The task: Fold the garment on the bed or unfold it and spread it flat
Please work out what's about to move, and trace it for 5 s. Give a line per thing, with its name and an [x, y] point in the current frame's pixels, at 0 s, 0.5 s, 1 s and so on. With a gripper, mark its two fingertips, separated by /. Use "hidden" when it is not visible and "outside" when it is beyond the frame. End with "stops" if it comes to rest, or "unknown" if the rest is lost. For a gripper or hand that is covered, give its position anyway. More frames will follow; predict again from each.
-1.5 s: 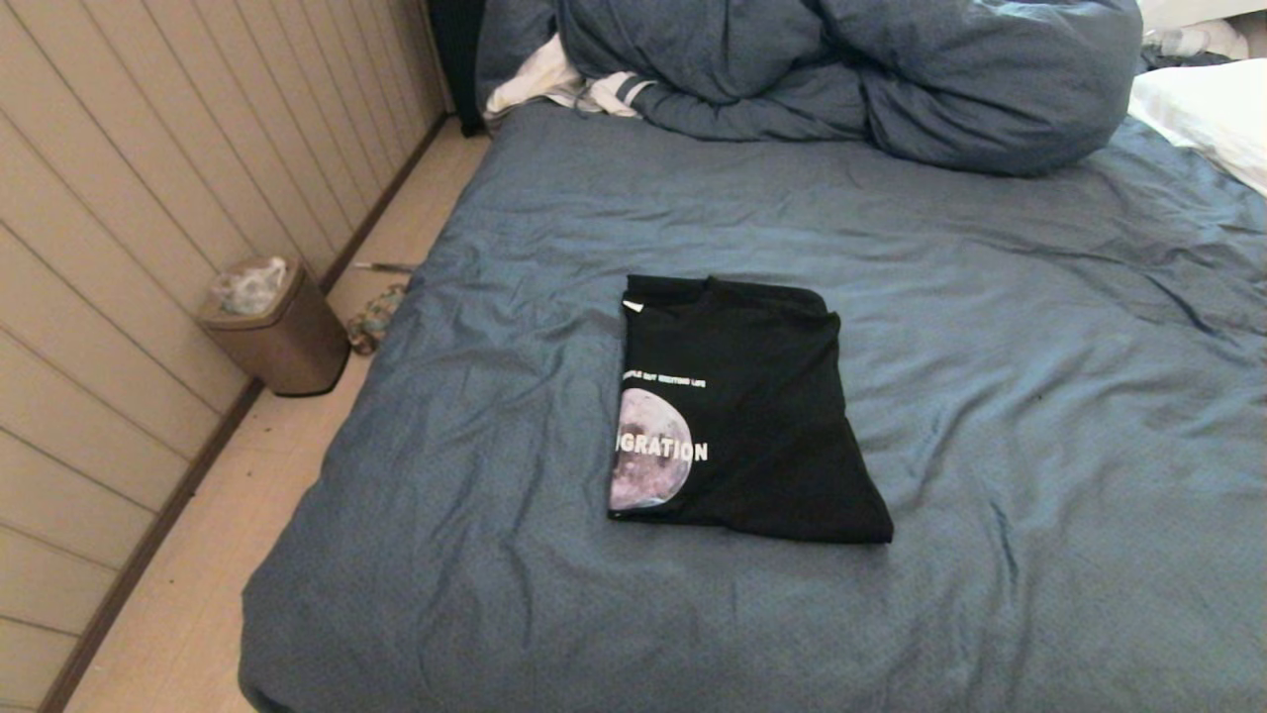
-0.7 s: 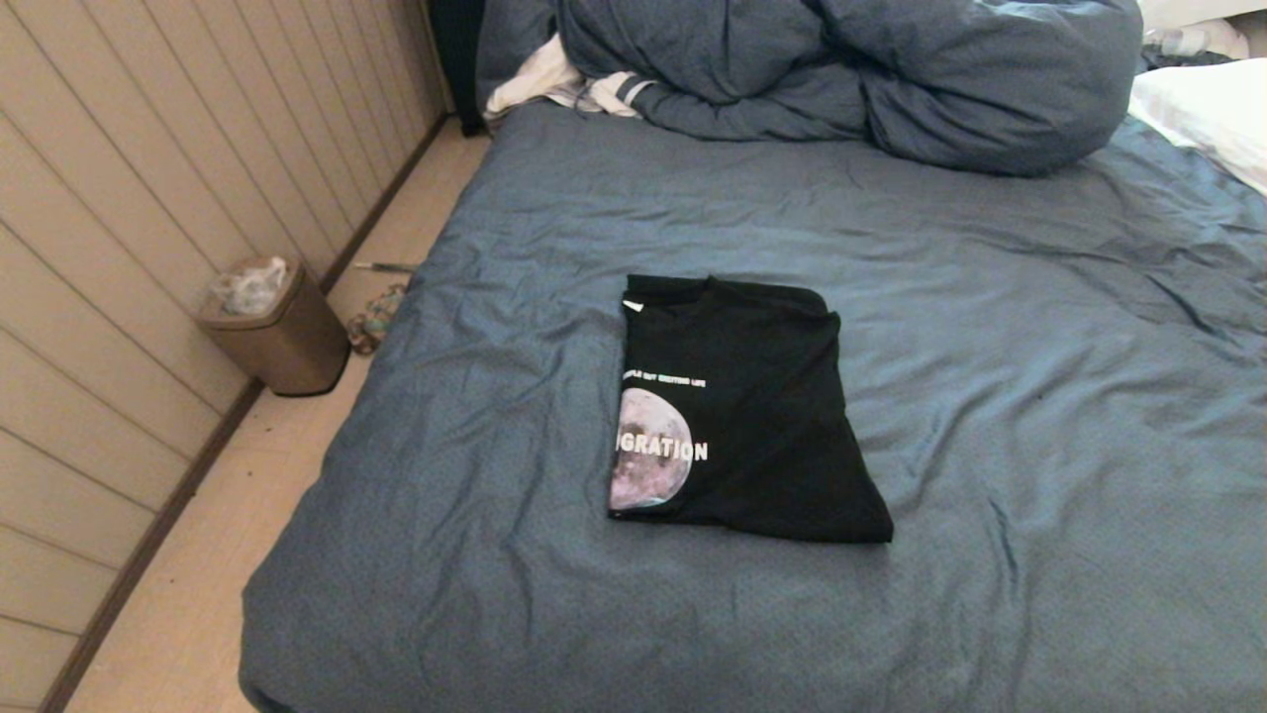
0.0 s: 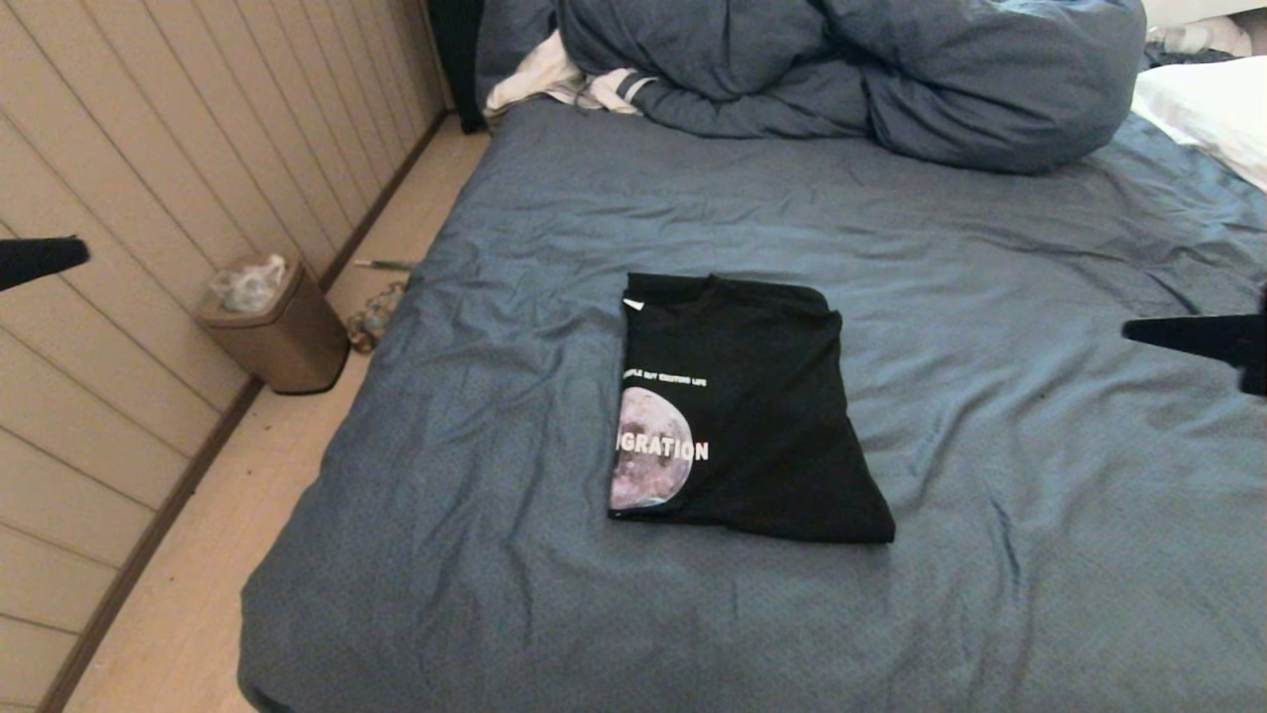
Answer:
robot's left gripper: [80, 250]/[82, 249] [449, 348]/[450, 348] [612, 374]/[613, 374] [619, 366]/[621, 366] [612, 378]/[613, 378] [610, 383]/[611, 383] [615, 384]/[616, 383] [612, 394]/[613, 393] [599, 412]/[601, 411] [629, 421]/[631, 421] [598, 423]/[653, 421]
robot's right gripper: [1116, 326]/[1119, 327] [864, 389]/[867, 390] [833, 425]/[835, 425] [822, 415]/[847, 417] [791, 433]/[852, 438] [809, 439]/[816, 440] [810, 406]/[812, 406] [736, 398]/[739, 398] [671, 365]/[674, 364] [609, 354]/[612, 354] [607, 365]/[610, 365]

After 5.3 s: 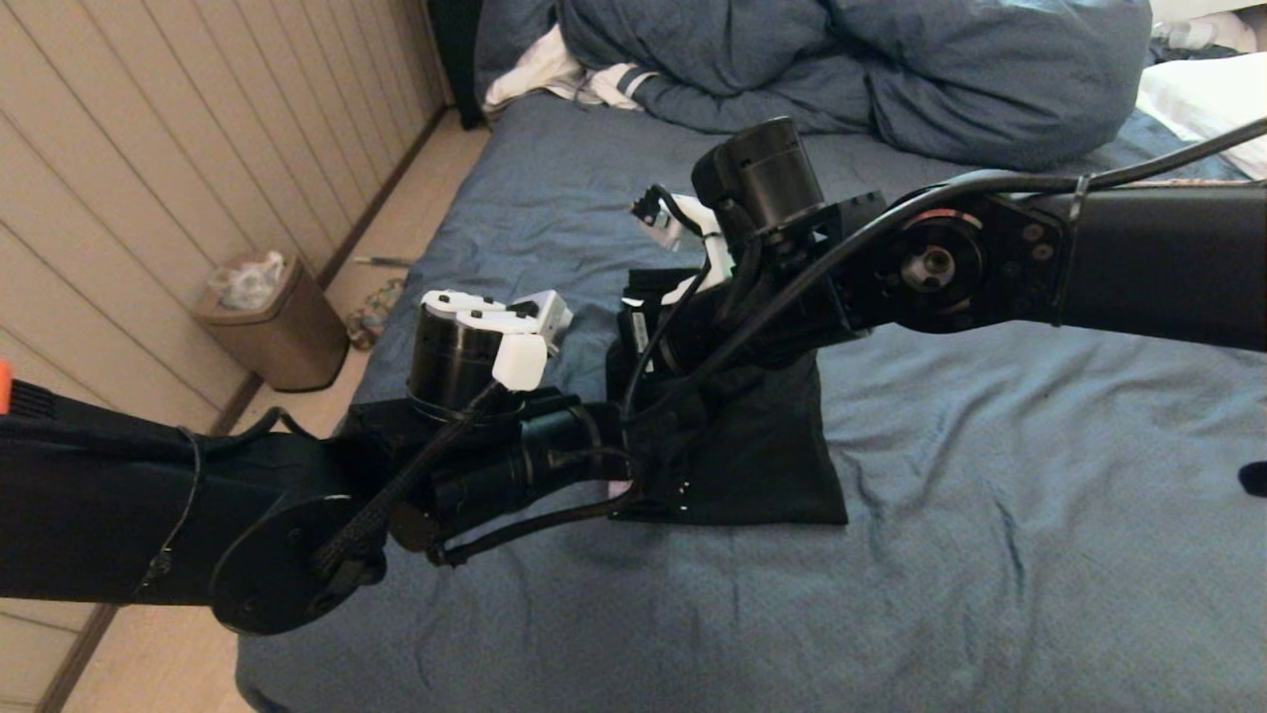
black printed T-shirt: [721, 402] [721, 402] [721, 402] [719, 402] [671, 397] [624, 397] [622, 398] [622, 398] [622, 398] [622, 398] [634, 417]
robot's left gripper: [599, 420]/[674, 416] [621, 420]/[683, 418] [644, 416]/[648, 416] [641, 414]/[644, 414] [503, 338]/[505, 338] [438, 391]/[441, 391] [444, 415]/[446, 414] [449, 417]/[451, 416] [453, 420]/[455, 420] [454, 423]/[456, 422] [448, 445]/[451, 444]
robot's right gripper: [607, 361]/[609, 360] [612, 358]/[615, 358] [613, 360]/[620, 359] [600, 339]/[661, 332] [695, 301]/[771, 303] [713, 341]/[795, 339] [717, 424]/[799, 414] [751, 497]/[829, 485] [768, 502]/[776, 501] [770, 499]/[773, 499] [836, 519]/[839, 518]

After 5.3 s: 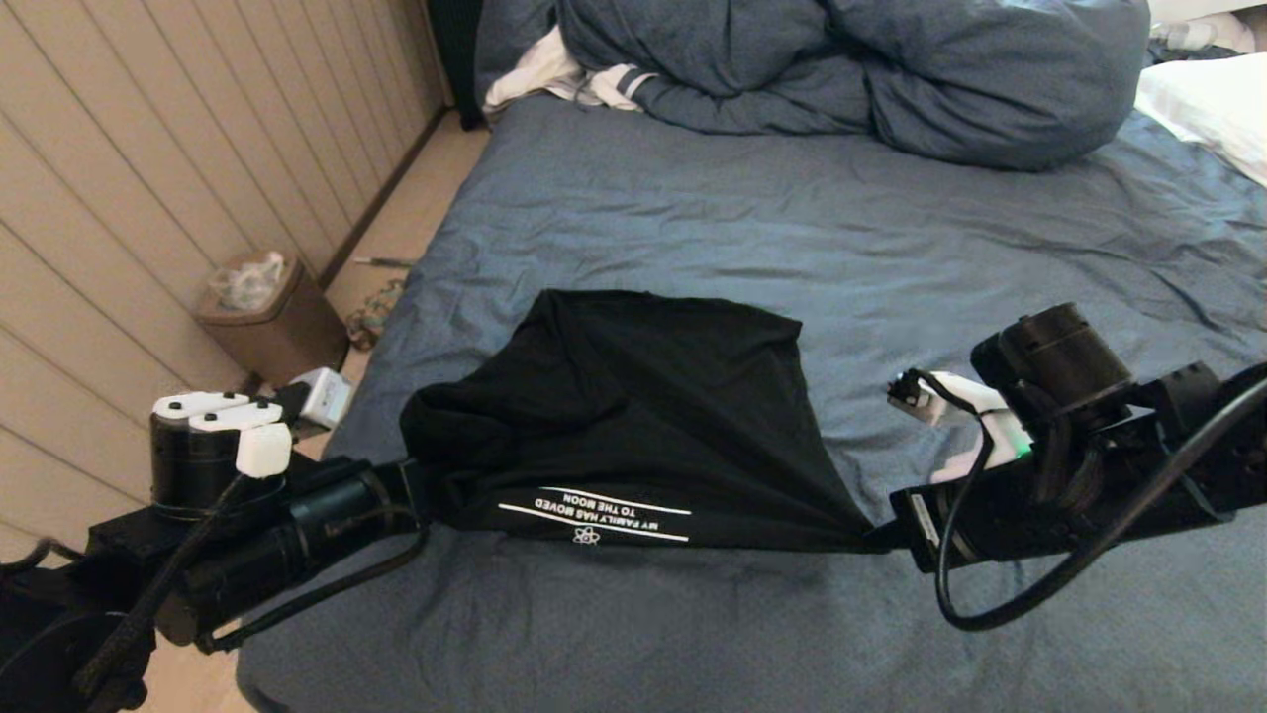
black printed T-shirt: [641, 428] [655, 471] [645, 479] stops
robot's left gripper: [441, 468]/[444, 467] [455, 542]/[458, 542] [435, 552]/[466, 552] [352, 488]/[419, 478] [379, 371]/[384, 369] [502, 358]/[503, 357] [521, 371]/[523, 371] [510, 375]/[553, 368] [550, 391]/[624, 393] [567, 423]/[651, 435] [576, 425]/[623, 432]
robot's right gripper: [869, 542]/[872, 542] [895, 585]/[898, 584] [877, 607]/[922, 591] [851, 557]/[920, 536] [854, 427]/[858, 427] [832, 354]/[835, 354] [822, 331]/[825, 331] [825, 320]/[828, 320] [823, 327]/[825, 327] stops

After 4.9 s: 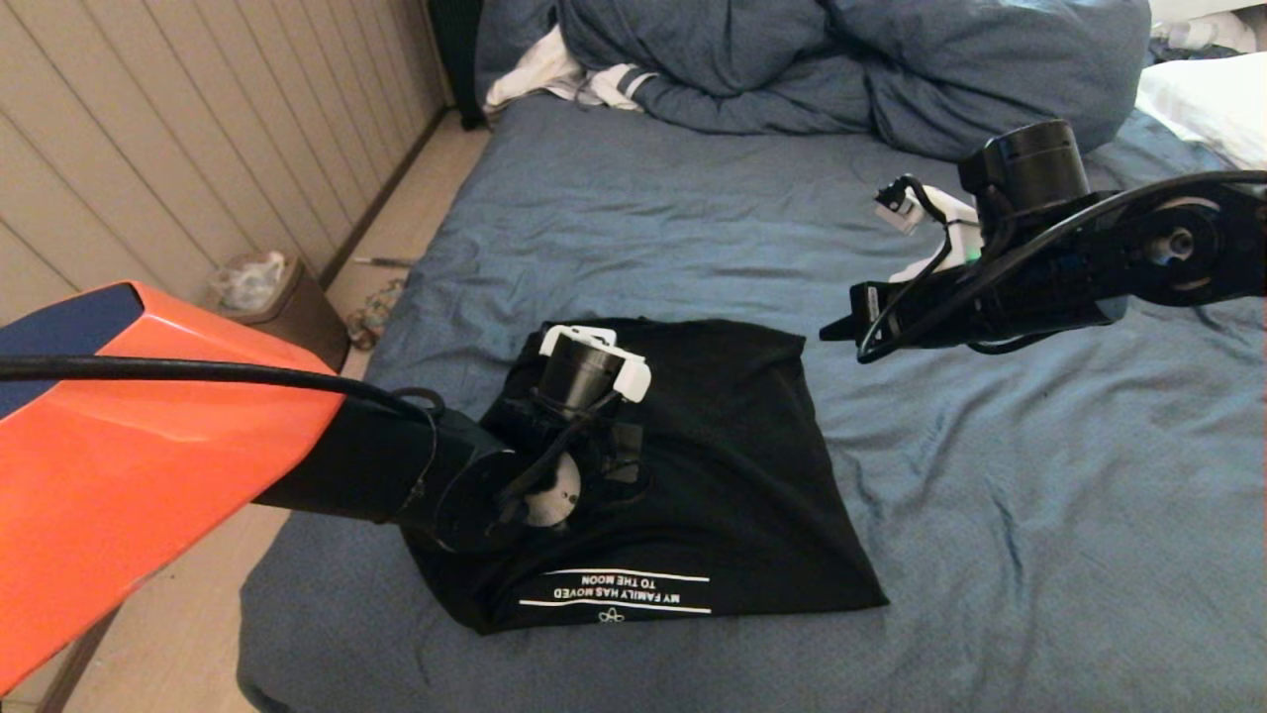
black printed T-shirt: [645, 479] [644, 478] [635, 475] [623, 471] [611, 468] stops
robot's left gripper: [571, 422]/[631, 432] [591, 422]/[593, 423] [505, 374]/[508, 375] [425, 330]/[428, 330] [376, 331]/[378, 331] [368, 339]/[383, 339] [335, 320]/[398, 321] [335, 318]/[388, 315] [398, 362]/[399, 362] [426, 372]/[427, 372] [403, 371]/[442, 360]
robot's right gripper: [821, 334]/[823, 334] [825, 333]/[827, 333] [825, 333]/[827, 333] [826, 333]/[828, 333] [826, 333]/[828, 333] [826, 335]/[829, 335] [825, 335]/[828, 335] [829, 329]/[832, 329] [816, 327]/[818, 327] [792, 320]/[794, 321] [767, 335]/[809, 340]

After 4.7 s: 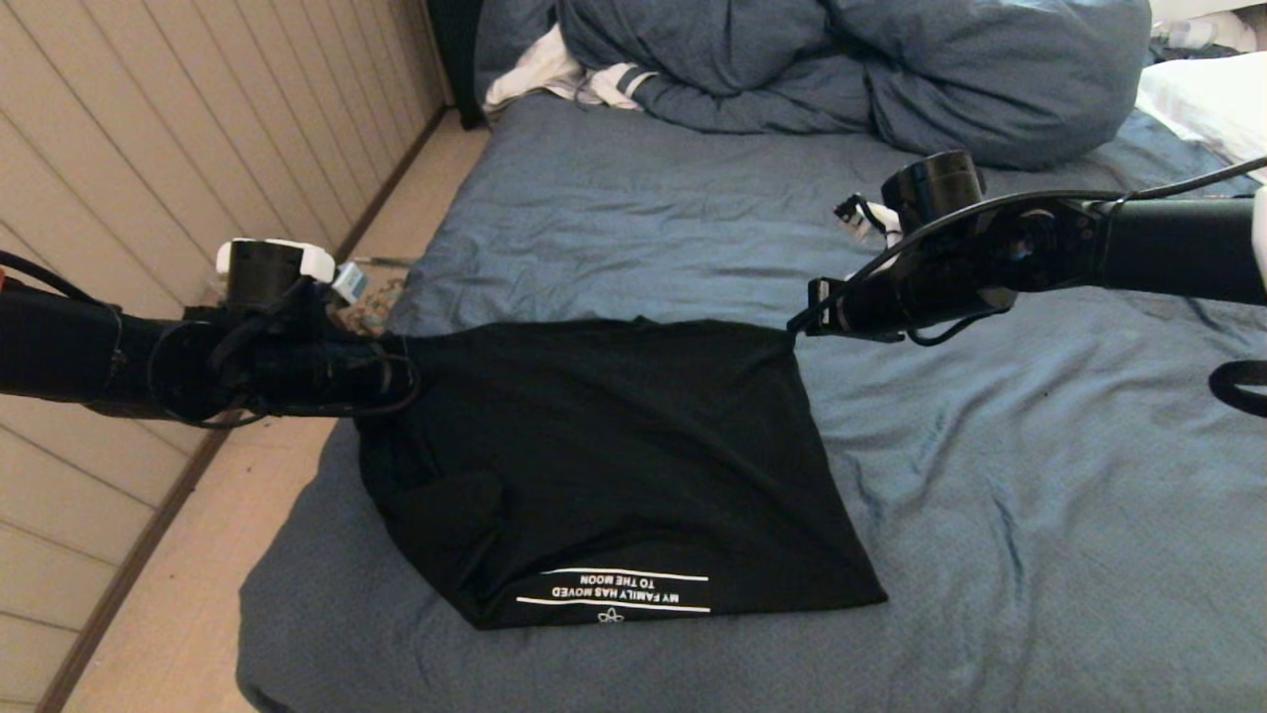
black printed T-shirt: [608, 471] [608, 471] [608, 470] [608, 469] [610, 467] [610, 467] [610, 467] [610, 464] [610, 461] [610, 479] [612, 510]
robot's left gripper: [421, 375]/[429, 372] [396, 373]/[444, 360] [389, 376]/[451, 358] [357, 362]/[429, 341] [354, 372]/[427, 350] [365, 378]/[437, 356] [399, 368]/[434, 357] [404, 336]/[405, 335] [373, 328]/[374, 328] [323, 416]/[324, 416] [309, 576]/[310, 577]
robot's right gripper: [785, 326]/[802, 328] [761, 337]/[805, 342] [778, 338]/[780, 339] [778, 309]/[781, 309] [779, 308]/[781, 308] [780, 305]/[782, 305] [779, 305]/[781, 305] [785, 297]/[787, 297] [821, 315]/[823, 316] [894, 403]/[896, 403] [983, 574]/[985, 572]

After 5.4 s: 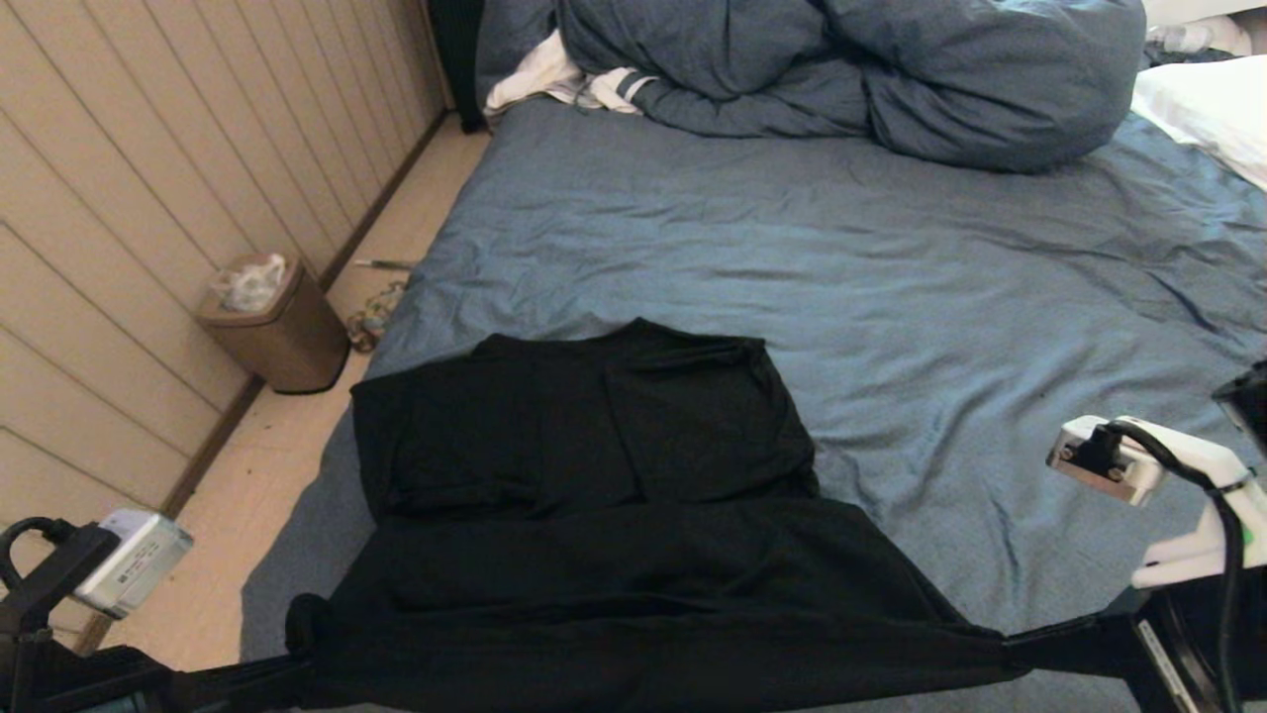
robot's left gripper: [306, 658]/[307, 659] [280, 650]/[322, 665] [282, 531]/[351, 539] [378, 346]/[380, 346] [410, 342]/[432, 340] [402, 370]/[456, 367] [393, 371]/[461, 367] [382, 367]/[455, 362] [346, 355]/[424, 347] [350, 391]/[429, 384] [378, 397]/[425, 394]
robot's right gripper: [1003, 649]/[1005, 647] [981, 673]/[1010, 646] [929, 538]/[972, 515] [828, 364]/[830, 363] [772, 338]/[801, 335] [741, 364]/[795, 356] [741, 371]/[768, 367] [747, 350]/[749, 349] [753, 349]/[755, 349] stops

